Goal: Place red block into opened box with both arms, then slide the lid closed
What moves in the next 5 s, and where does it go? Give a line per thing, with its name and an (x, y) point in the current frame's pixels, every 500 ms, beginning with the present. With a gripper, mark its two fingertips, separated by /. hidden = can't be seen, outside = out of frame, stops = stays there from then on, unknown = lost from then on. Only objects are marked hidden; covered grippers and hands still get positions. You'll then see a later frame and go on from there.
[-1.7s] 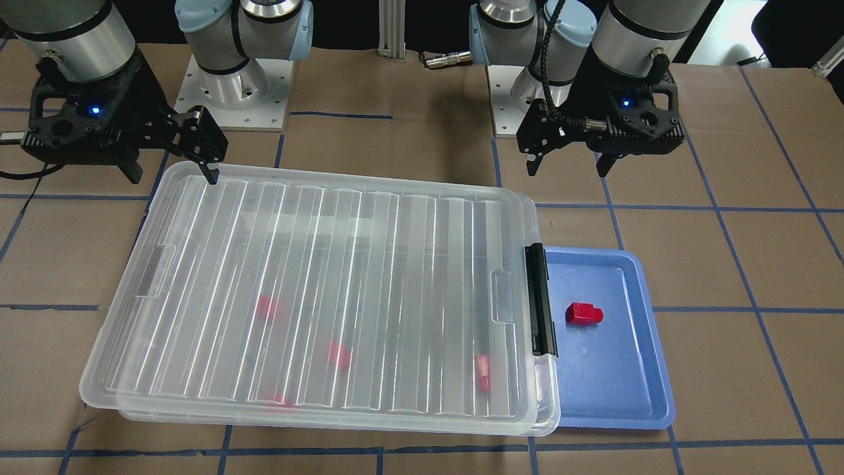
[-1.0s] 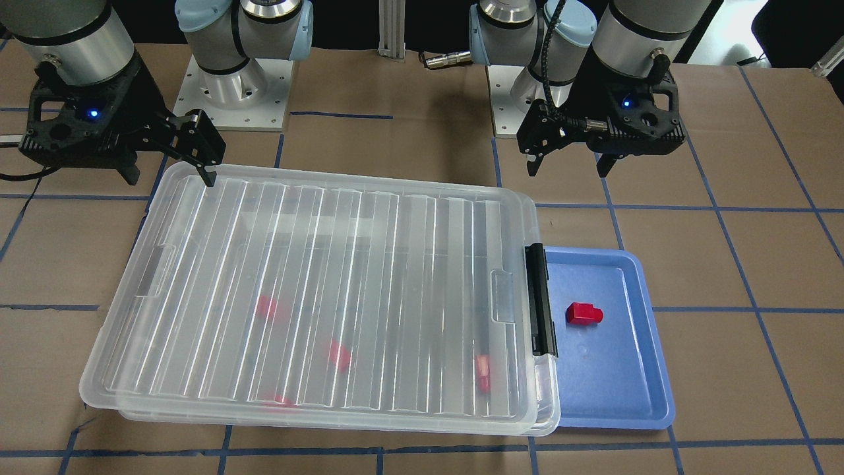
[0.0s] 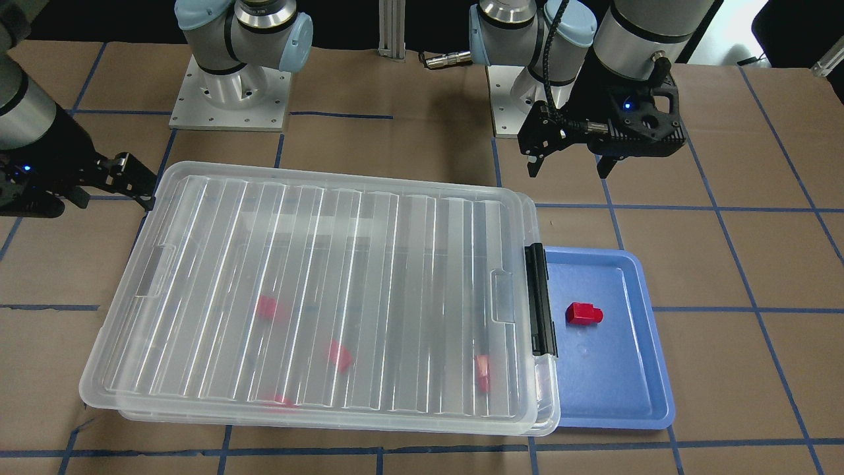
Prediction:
clear plastic lid: (322, 298) (310, 298) (298, 298) (278, 296) (239, 288) (201, 281) stops
red block: (583, 314) (583, 314) (583, 314) (583, 314) (583, 314) (583, 314) (583, 314) (583, 314) (583, 314) (582, 314) (570, 290)
robot's left gripper: (596, 175)/(533, 173) (598, 177)/(535, 175) (598, 181)/(535, 178) (613, 191)/(550, 177) (630, 207)/(574, 173) (633, 249)/(603, 198) (640, 293)/(623, 242) (610, 322)/(598, 276) (593, 335)/(585, 294) (589, 327)/(586, 309) (599, 304)/(595, 286)
robot's right gripper: (152, 205)/(91, 202) (150, 233)/(93, 232) (153, 240)/(96, 242) (112, 245)/(52, 250) (55, 231)/outside (18, 219)/outside (3, 191)/outside (109, 173)/(38, 160) (208, 172)/(142, 158) (216, 175)/(150, 162) (218, 176)/(153, 164)

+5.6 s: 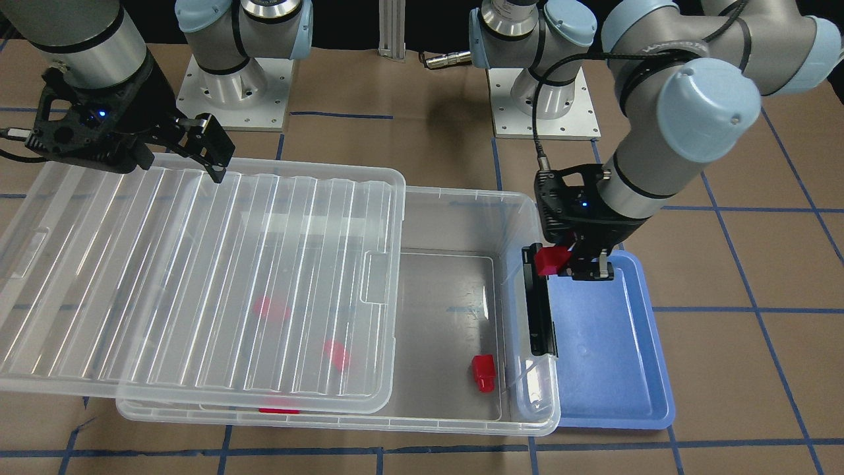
red block: (554, 260) (503, 272) (466, 288) (458, 310) stops
robot's left gripper: (565, 273)/(560, 253) (499, 273)/(496, 253) (469, 298)/(468, 280) (463, 318)/(461, 300) (465, 328)/(463, 296) (478, 306)/(473, 259) (505, 252)/(481, 205) (540, 218)/(483, 186) (583, 192)/(518, 183) (582, 172)/(517, 165) (580, 171)/(516, 164)
robot's right gripper: (219, 176)/(153, 164) (219, 176)/(153, 164) (219, 176)/(153, 164) (219, 176)/(153, 164) (219, 176)/(153, 164) (218, 176)/(152, 164) (211, 177)/(144, 167) (78, 186)/(7, 183) outside outside (23, 202)/outside

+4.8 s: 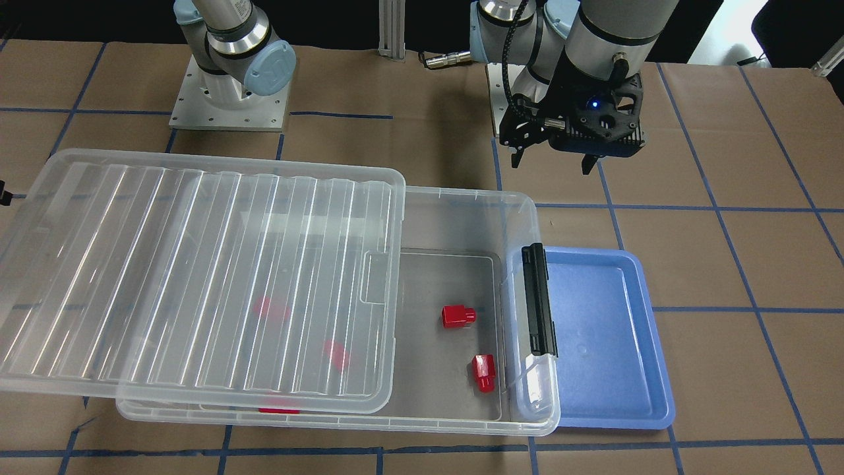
clear plastic lid: (196, 280) (205, 283) (214, 286) (222, 289) (238, 293) (254, 296) (283, 299) (306, 300) (323, 301) stops
robot's right gripper: (5, 200)/outside (33, 203)/outside (46, 206)/outside (60, 212)/(12, 208) (70, 216)/(20, 213) (88, 219)/(37, 215) (110, 223)/(59, 219) (138, 225)/(87, 222) (119, 222)/(62, 218) (123, 197)/(56, 189) (207, 185)/(138, 175)

